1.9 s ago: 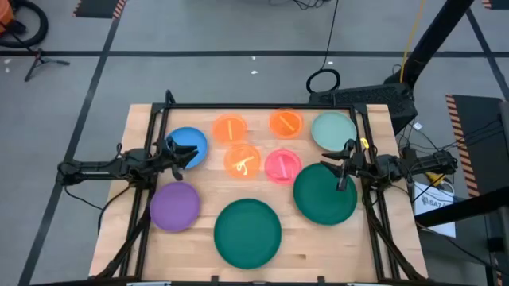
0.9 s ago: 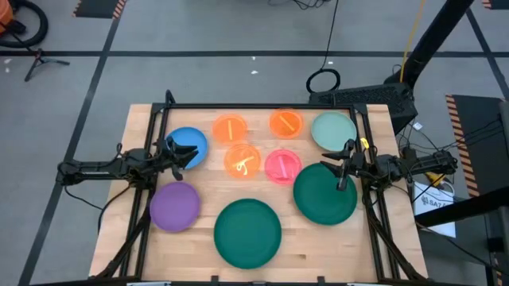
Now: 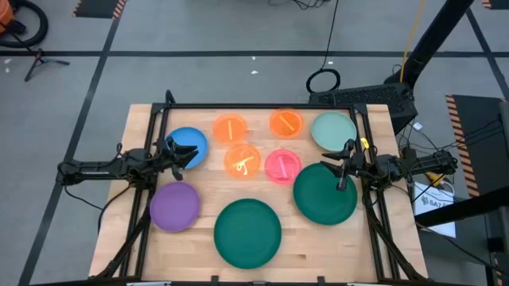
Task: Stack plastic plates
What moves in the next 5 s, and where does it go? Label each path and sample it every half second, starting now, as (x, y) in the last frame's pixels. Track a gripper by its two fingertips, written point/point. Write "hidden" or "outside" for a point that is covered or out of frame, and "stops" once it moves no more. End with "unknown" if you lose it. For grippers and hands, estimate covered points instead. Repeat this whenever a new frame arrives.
robot's left gripper: (197, 148)/(199, 152) (197, 148)/(199, 152) (194, 143)/(194, 146) (188, 135)/(188, 139) (198, 148)/(197, 151) (211, 163)/(211, 166) (227, 187)/(228, 192) (232, 201)/(233, 207) (231, 200)/(232, 206) (230, 198)/(231, 206) (229, 194)/(233, 206)
robot's right gripper: (320, 163)/(321, 157) (320, 162)/(321, 157) (323, 159)/(324, 153) (320, 166)/(320, 161) (315, 171)/(314, 164) (311, 180)/(310, 172) stops

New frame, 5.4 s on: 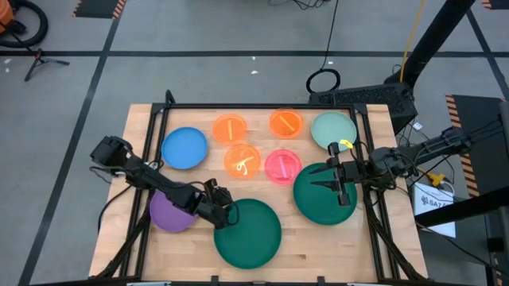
dark green plate: (247, 233) (247, 232) (245, 230) (249, 224) (268, 197) (287, 181) (307, 184) (313, 186) (315, 188) stops
robot's left gripper: (229, 197)/(232, 209) (229, 198)/(232, 210) (230, 202)/(231, 205) (236, 193)/(236, 193) (250, 172)/(250, 173) (260, 155)/(261, 156) (284, 159)/(284, 159) (292, 163)/(292, 163) stops
robot's right gripper: (311, 182)/(310, 174) (311, 182)/(310, 174) (311, 182)/(310, 174) (311, 182)/(310, 174) (315, 194)/(312, 186) (326, 208)/(323, 200) (330, 213)/(327, 206) (335, 219)/(331, 211) (335, 218)/(331, 211) (329, 211)/(326, 203) (329, 211)/(326, 203)

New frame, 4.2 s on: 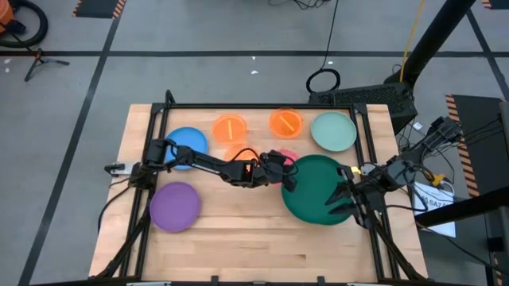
robot's left gripper: (293, 166)/(293, 166) (292, 167)/(293, 167) (292, 166)/(294, 167) (291, 166)/(294, 168) (293, 166)/(296, 168) (294, 166)/(296, 168) (294, 163)/(296, 166) (259, 149)/(261, 152) (239, 138)/(240, 142) (226, 146)/(228, 149) (216, 141)/(218, 145)
robot's right gripper: (330, 212)/(327, 204) (329, 211)/(326, 203) (329, 211)/(326, 203) (329, 211)/(326, 203) (329, 211)/(326, 203) (329, 211)/(326, 203) (324, 203)/(322, 195) (310, 174)/(311, 167) (298, 162)/(301, 156) (283, 158)/(286, 153) (305, 137)/(310, 134)

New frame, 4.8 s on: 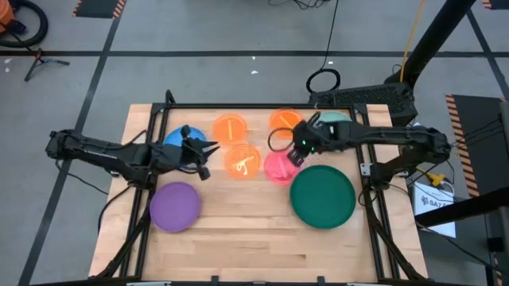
mint green plate: (333, 131) (333, 131) (333, 131) (333, 131) (333, 131) (333, 131) (334, 130) (337, 127) (329, 137) (314, 166) (316, 192)
robot's right gripper: (295, 145)/(299, 141) (314, 128)/(319, 125) (301, 117)/(305, 114) (312, 124)/(318, 121) (311, 134)/(317, 130) (310, 139)/(316, 135) (312, 137)/(312, 136) (321, 134)/(321, 134) (314, 153)/(314, 153) (304, 188)/(304, 188) (311, 216)/(311, 216)

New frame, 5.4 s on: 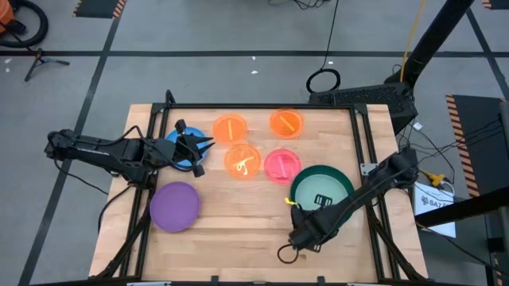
robot's left gripper: (214, 138)/(215, 142) (214, 138)/(215, 142) (214, 138)/(215, 142) (214, 138)/(215, 142) (212, 139)/(213, 143) (209, 141)/(211, 144) (211, 151)/(213, 154) (209, 158)/(212, 160) (200, 157)/(203, 158) (204, 158)/(207, 160) (203, 162)/(206, 164)
robot's right gripper: (316, 221)/(316, 221) (314, 220)/(315, 219) (315, 219)/(317, 215) (308, 205)/(310, 200) (271, 180)/(272, 175) (280, 171)/(281, 166) (287, 158)/(288, 153) (309, 154)/(310, 148) (321, 160)/(321, 155) (328, 159)/(328, 154) (328, 159)/(328, 154)

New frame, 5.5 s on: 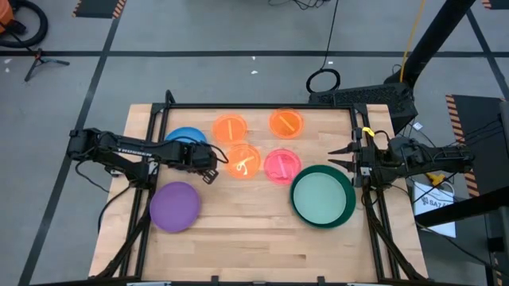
blue plate: (185, 148) (185, 148) (185, 148) (185, 148) (185, 148) (185, 149) (203, 146) (235, 142) (258, 149) (280, 161) (302, 172)
robot's left gripper: (205, 164)/(205, 165) (203, 164)/(206, 167) (198, 158)/(204, 162) (198, 157)/(204, 161) (199, 159)/(205, 164) (202, 161)/(205, 163) (204, 158)/(204, 159) (236, 161)/(237, 162) (269, 174)/(269, 175) (287, 186)/(287, 187) (298, 196)/(298, 196)
robot's right gripper: (328, 159)/(328, 154) (328, 159)/(328, 154) (328, 159)/(328, 154) (328, 159)/(328, 154) (328, 159)/(328, 154) (328, 159)/(328, 154) (328, 159)/(328, 154) (328, 159)/(328, 154) (332, 163)/(331, 157) (338, 169)/(337, 163) (342, 175)/(340, 169)

